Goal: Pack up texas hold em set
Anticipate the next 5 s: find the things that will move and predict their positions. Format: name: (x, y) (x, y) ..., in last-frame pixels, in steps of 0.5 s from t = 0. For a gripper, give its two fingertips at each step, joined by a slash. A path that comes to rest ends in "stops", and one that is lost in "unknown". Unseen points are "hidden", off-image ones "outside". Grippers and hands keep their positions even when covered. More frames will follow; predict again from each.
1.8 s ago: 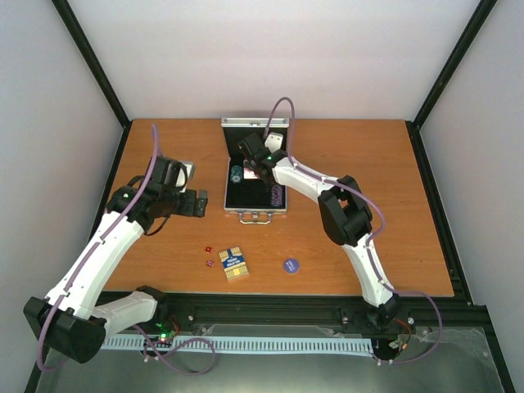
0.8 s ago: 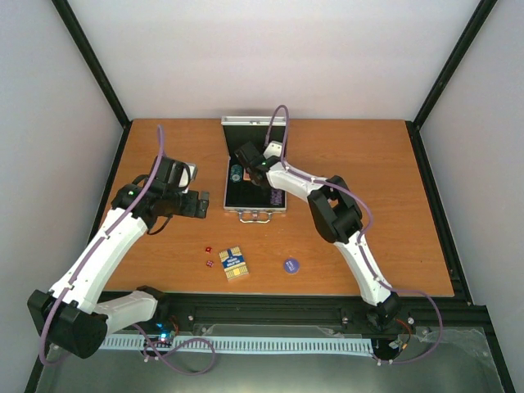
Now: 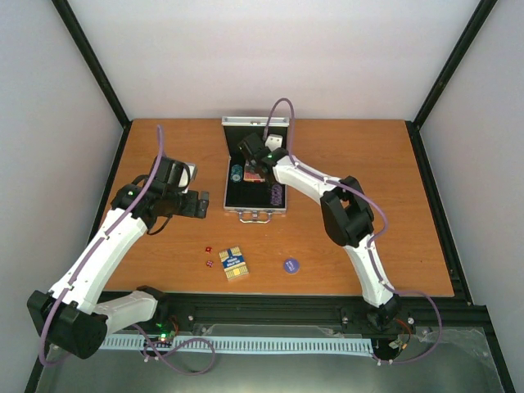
blue and yellow card deck: (233, 264) (233, 264) (233, 264) (233, 264) (233, 264) (233, 264) (235, 264) (240, 249) (248, 215) (251, 187) hidden
robot's left gripper: (177, 199)/(208, 203) (177, 198)/(208, 203) (179, 193)/(210, 198) (178, 178)/(210, 181) (170, 176)/(203, 178) stops
robot's right gripper: (256, 162)/(283, 167) (256, 178)/(284, 178) (260, 184)/(290, 182) (237, 229)/(267, 218) (223, 270)/(250, 255) (221, 274)/(247, 260) (227, 271)/(248, 260) (235, 266)/(254, 256) (250, 212)/(270, 203) (240, 190)/(258, 180) (246, 196)/(258, 181)

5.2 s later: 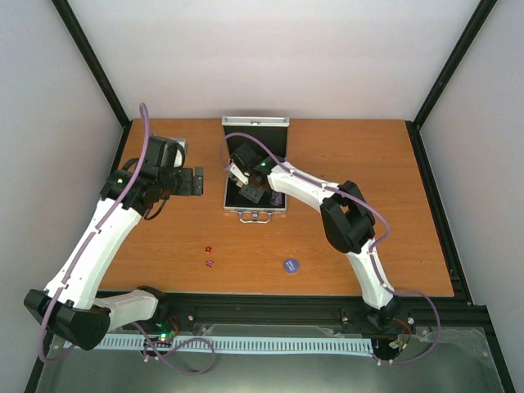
robot's right gripper: (251, 193)/(261, 177) (257, 191)/(265, 174) (256, 195)/(264, 175) (252, 197)/(264, 173) (230, 175)/(252, 160) (227, 179)/(252, 172) (226, 185)/(250, 178) (226, 183)/(250, 176) (226, 185)/(250, 177) (224, 194)/(246, 187) (225, 195)/(247, 187)

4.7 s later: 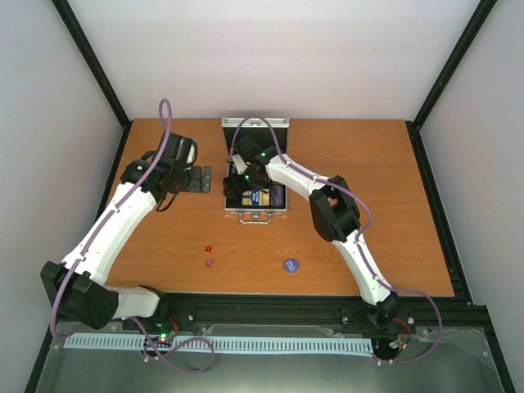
robot's left gripper: (175, 176)/(208, 179) (175, 176)/(207, 179) (174, 168)/(207, 170) (155, 159)/(191, 158) (132, 160)/(171, 157) (133, 165)/(171, 161) (134, 167)/(173, 163) (135, 168)/(173, 165) (136, 169)/(174, 166) stops
robot's right gripper: (225, 196)/(246, 188) (222, 184)/(245, 175) (224, 199)/(249, 184) (214, 243)/(237, 225) (198, 267)/(217, 251) (203, 269)/(215, 259) (207, 266)/(218, 257) (209, 264)/(214, 260) (215, 262)/(218, 259) (237, 206)/(242, 204) (252, 183)/(256, 182)

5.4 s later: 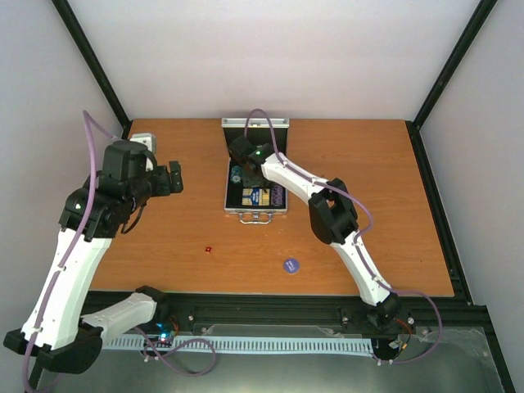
robot's right gripper: (257, 180)/(261, 180) (260, 181)/(264, 181) (260, 182)/(264, 181) (260, 184)/(264, 183) (250, 186)/(271, 186) (248, 179)/(270, 177) (222, 198)/(242, 190) (206, 251)/(223, 240) (202, 258)/(219, 247) (204, 255)/(214, 248) (208, 252)/(213, 249)

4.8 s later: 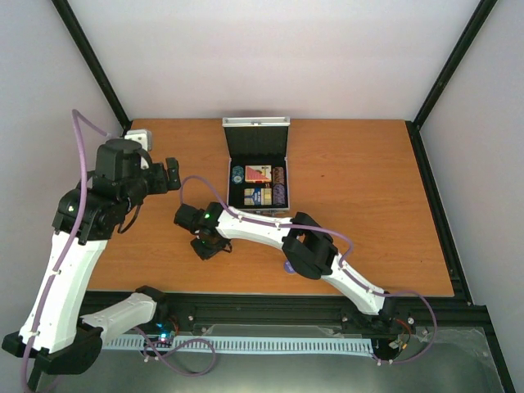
robot's left gripper: (139, 167)/(177, 163) (140, 168)/(178, 165) (141, 169)/(179, 166) (144, 170)/(181, 167) (145, 169)/(182, 167) (147, 169)/(184, 167) (147, 169)/(184, 167) (149, 170)/(185, 168) (152, 173)/(188, 172) (154, 177)/(190, 175) (154, 178)/(190, 176)
robot's right gripper: (208, 253)/(212, 251) (214, 244)/(219, 241) (238, 200)/(242, 199) (247, 184)/(251, 183) (252, 183)/(257, 182) (252, 186)/(259, 185) (249, 186)/(265, 183) (251, 193)/(280, 187) (280, 260)/(311, 251) (275, 266)/(304, 258) (274, 267)/(302, 259)

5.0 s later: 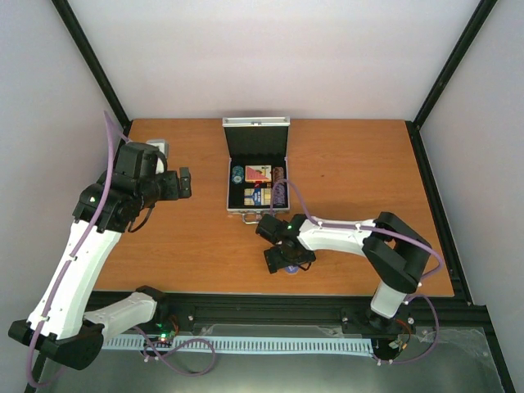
round blue blind button: (291, 265) (291, 265) (291, 265) (293, 265) (294, 266) (281, 250) hidden (257, 192) stops
robot's right gripper: (274, 267)/(302, 259) (277, 266)/(302, 259) (281, 266)/(301, 261) (282, 267)/(302, 262) (285, 268)/(300, 265) (274, 252)/(289, 249) (252, 207)/(267, 205) (248, 194)/(262, 192) (243, 192)/(269, 189) (258, 172)/(284, 175) (283, 129)/(300, 140)

